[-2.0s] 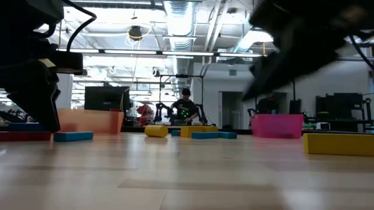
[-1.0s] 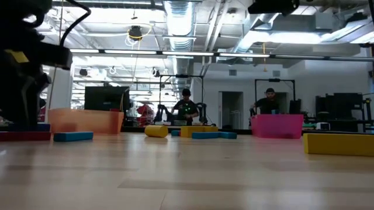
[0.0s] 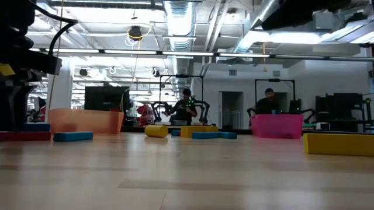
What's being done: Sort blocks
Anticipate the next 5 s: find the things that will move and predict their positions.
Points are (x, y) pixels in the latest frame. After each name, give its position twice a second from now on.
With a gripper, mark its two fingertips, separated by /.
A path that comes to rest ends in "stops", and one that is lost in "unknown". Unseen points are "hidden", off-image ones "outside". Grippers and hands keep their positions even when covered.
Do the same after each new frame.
red rectangular block: (22, 136) (26, 136) (29, 136) (30, 136) (31, 136) (35, 136) (59, 106) (102, 45) (105, 40) (111, 37) (112, 30)
robot's left gripper: (17, 124)/(6, 128) (6, 139)/outside (7, 143)/outside (15, 142)/(6, 144) (28, 139)/(26, 140) (23, 146)/(21, 148) (66, 107)/(59, 104) (102, 56)/(93, 44) (103, 61)/(92, 48) (115, 47)/(104, 32) (116, 37)/(104, 20)
robot's right gripper: (278, 18)/(264, 28) (280, 31)/(266, 39) (279, 30)/(265, 38) (278, 28)/(265, 37) (278, 24)/(264, 34) (277, 22)/(263, 33) (240, 2)/(228, 10) (159, 11)/(157, 5) (133, 29)/(132, 23) (130, 24)/(130, 20) (130, 20)/(130, 18)

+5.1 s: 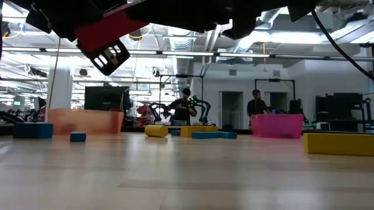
red rectangular block: (112, 28) (136, 35) (155, 20) (154, 16) (153, 15) (153, 13) (153, 15) (147, 13) (146, 18) (144, 38) (117, 71)
robot's left gripper: (117, 37)/(104, 18) (127, 45)/(109, 25) (132, 43)/(122, 35) (132, 41)/(125, 35) (132, 44)/(128, 37) (133, 39)/(129, 32) (134, 38)/(133, 32) (141, 34)/(139, 28) (141, 28)/(139, 26) (141, 47)/(141, 47) (106, 74)/(107, 75)
robot's right gripper: (130, 18)/(130, 16) (148, 21)/(149, 24) (164, 9)/(165, 12) (162, 6)/(163, 9) (161, 4)/(163, 7) (160, 4)/(161, 7) (159, 5)/(161, 8) (156, 3)/(158, 6) (157, 7)/(159, 11) (168, 37)/(174, 40) (188, 66)/(194, 65)

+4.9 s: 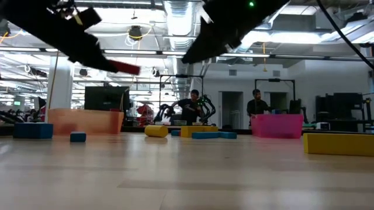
red rectangular block: (121, 67) (102, 89) (90, 103) hidden hidden hidden hidden hidden hidden hidden hidden
long yellow block: (342, 144) (342, 144) (342, 144) (342, 144) (342, 144) (342, 144) (342, 144) (337, 133) (362, 90) hidden hidden
robot's left gripper: (116, 70)/(117, 71) (86, 88)/(89, 88) (76, 108)/(79, 110) (85, 101)/(93, 103) (128, 60)/(127, 51) (146, 84)/(139, 76) (167, 104)/(157, 100) (168, 103)/(158, 99) (169, 103)/(157, 101) (166, 109)/(154, 110) (167, 109)/(155, 111)
robot's right gripper: (183, 61)/(190, 61) (197, 72)/(202, 71) (205, 68)/(208, 67) (242, 83)/(238, 78) (340, 104)/(322, 98) outside/(350, 123) (357, 149)/(339, 141) (358, 149)/(349, 146) outside outside outside

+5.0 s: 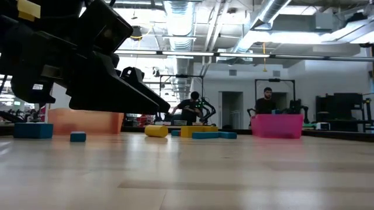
red rectangular block: hidden hidden hidden hidden hidden hidden hidden hidden (321, 136) (250, 102) (203, 74)
robot's left gripper: (167, 109)/(155, 111) (167, 110)/(155, 110) (162, 116)/(150, 117) (163, 115)/(151, 115) (163, 115)/(151, 115) (161, 118)/(150, 118) (162, 118)/(151, 117) (162, 118)/(151, 117) (161, 117)/(150, 117) (166, 104)/(152, 105) (186, 59)/(180, 65)
robot's right gripper: outside outside outside outside outside outside outside outside (337, 149)/(316, 139) (254, 119)/(243, 114) (213, 87)/(206, 85)

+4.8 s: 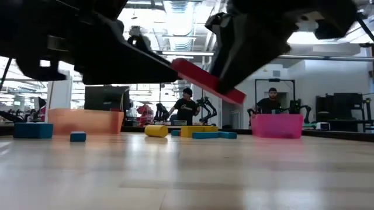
red rectangular block: (207, 81) (197, 64) (189, 32) (189, 27) (165, 53) (140, 79) (120, 83) (100, 86) (91, 96) (88, 103) hidden
flat blue block: (205, 135) (205, 135) (205, 135) (205, 135) (205, 135) (205, 135) (205, 135) (205, 135) (205, 135) (205, 135) (198, 132)
robot's left gripper: (183, 74)/(174, 75) (190, 30)/(182, 44) (186, 28)/(181, 35) (182, 25)/(178, 31) (163, 73)/(160, 78) (139, 79)/(137, 81) (113, 75)/(114, 77) (96, 83)/(97, 84) (87, 95)/(88, 96) (84, 102)/(86, 103) (83, 104)/(89, 108)
robot's right gripper: (219, 93)/(212, 89) (212, 75)/(204, 76) (206, 44)/(196, 52) (211, 50)/(200, 62) (261, 92)/(247, 97) (263, 100)/(252, 98) (222, 104)/(217, 101) (206, 106)/(200, 104) (209, 122)/(203, 120) (209, 127)/(203, 125) (209, 139)/(203, 138)

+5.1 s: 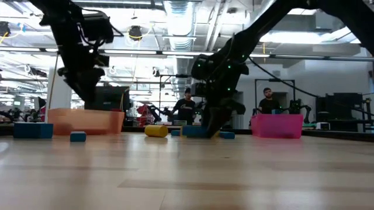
flat blue block: (196, 131) (193, 135) (191, 126) (186, 102) (214, 65) (256, 72) (278, 103) (279, 114) hidden hidden hidden
robot's left gripper: (85, 101)/(92, 104) (108, 82)/(115, 82) (121, 72)/(125, 69) (143, 66)/(145, 61) (160, 62)/(161, 57) (174, 102)/(174, 103) (173, 110)/(168, 111) (172, 109)/(168, 109) (170, 111)/(165, 111) (132, 96)/(120, 92) (73, 75)/(42, 62)
robot's right gripper: (209, 139)/(203, 137) (207, 137)/(204, 136) (210, 134)/(207, 134) (201, 105)/(198, 106) (226, 62)/(223, 63) (275, 66)/(273, 66) (295, 103)/(294, 102) (291, 113)/(290, 112) stops

